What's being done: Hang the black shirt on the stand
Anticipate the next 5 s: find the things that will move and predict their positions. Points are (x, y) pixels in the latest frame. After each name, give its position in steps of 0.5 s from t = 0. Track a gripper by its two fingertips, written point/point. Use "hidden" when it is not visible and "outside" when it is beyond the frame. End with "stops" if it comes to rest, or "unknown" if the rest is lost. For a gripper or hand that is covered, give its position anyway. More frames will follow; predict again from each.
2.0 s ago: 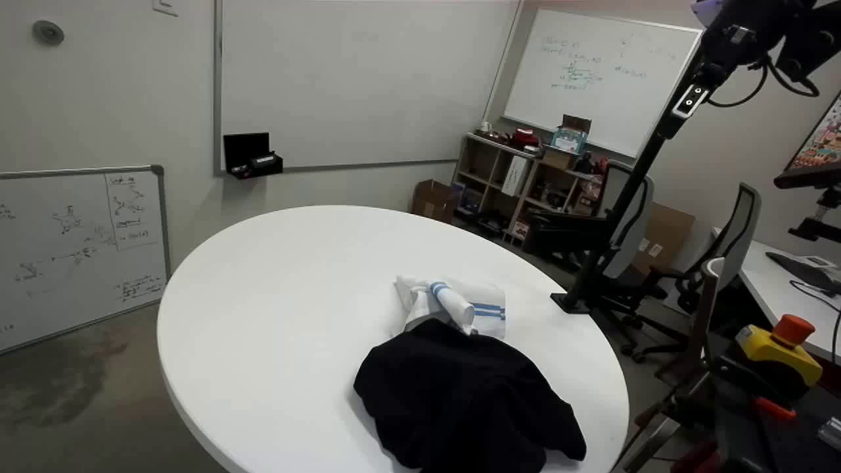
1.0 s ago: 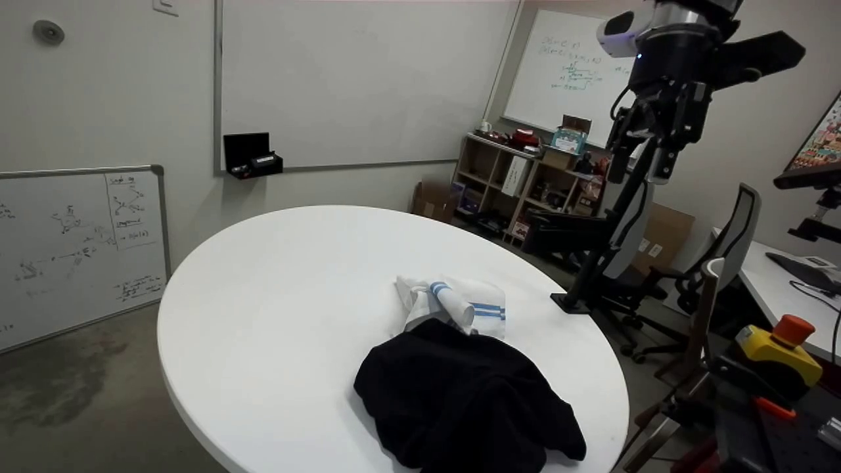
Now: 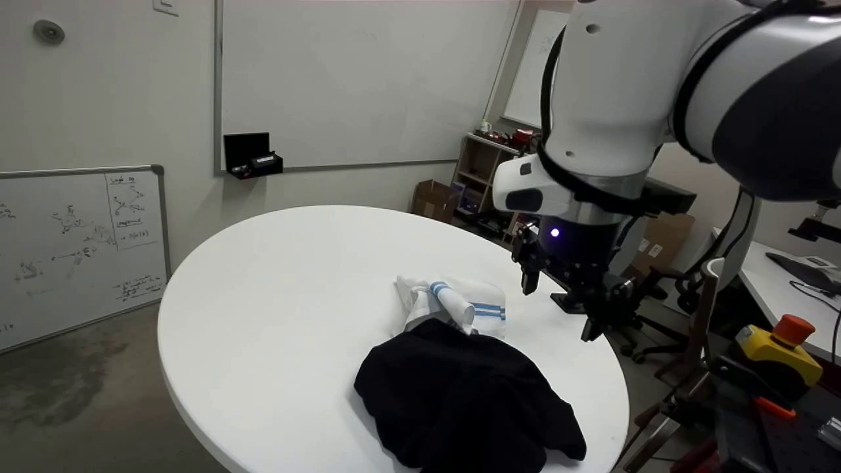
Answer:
black shirt: (465, 399) (465, 399) (465, 399) (465, 399) (465, 399) (466, 394) (480, 372) (520, 324) (568, 271) (639, 222) (658, 204)
gripper: (529, 293)/(583, 335) (511, 323)/(558, 379) (491, 342)/(529, 404) (470, 359)/(492, 407) (466, 370)/(470, 381) (471, 356)/(474, 363) (502, 303)/(505, 309) (551, 248)/(555, 253) (610, 180)/(616, 185) (677, 134)/(683, 136) (704, 121)/(707, 121)

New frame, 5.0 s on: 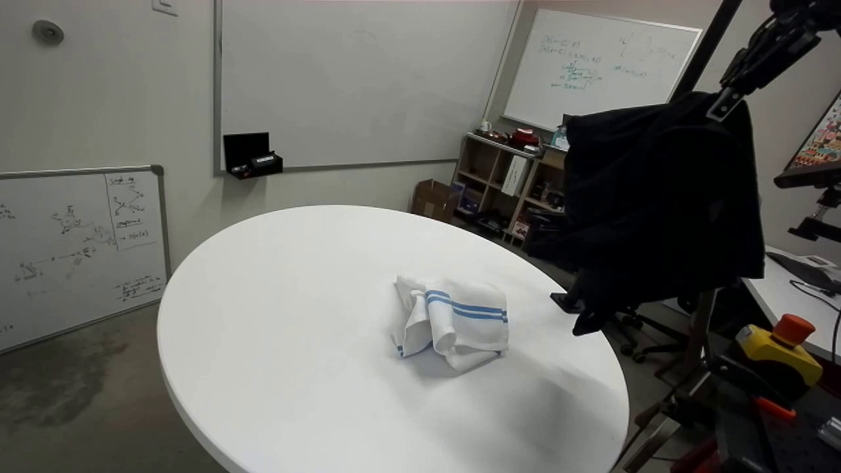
black shirt: (658, 204) (656, 201) (644, 208) (629, 218) (613, 228) (598, 234) (586, 239) (583, 243) stops
gripper: (704, 121)/(707, 121) (710, 116)/(710, 115) (692, 127)/(691, 126) (666, 140)/(665, 139) (637, 153)/(634, 152) (609, 161)/(606, 161) (581, 166)/(577, 166) (565, 176)/(561, 176) (560, 180)/(554, 181) (565, 180)/(541, 185) (555, 161)/(524, 166)

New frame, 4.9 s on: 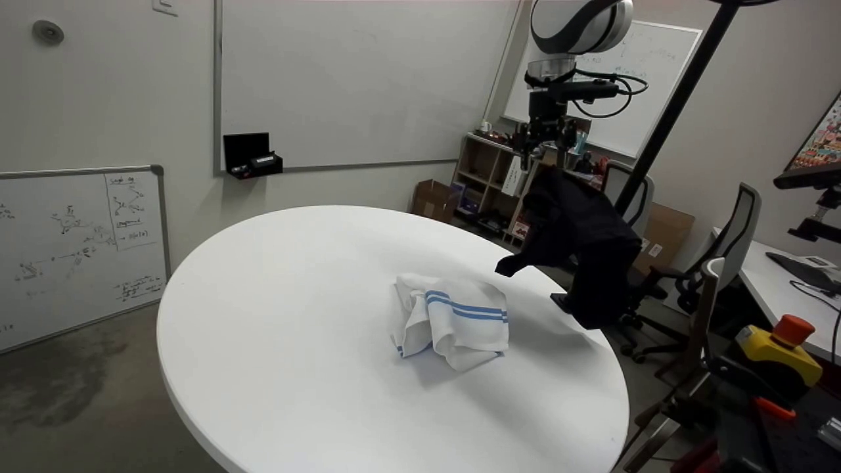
gripper: (561, 169)/(529, 174) (551, 140)/(521, 144) (578, 158)/(564, 160) (596, 167)/(596, 167) (590, 169)/(589, 169) (576, 177)/(575, 177) (558, 175)/(558, 176) (555, 200)/(555, 201) (555, 217)/(554, 217) (554, 214)/(554, 215) (552, 185)/(551, 186)

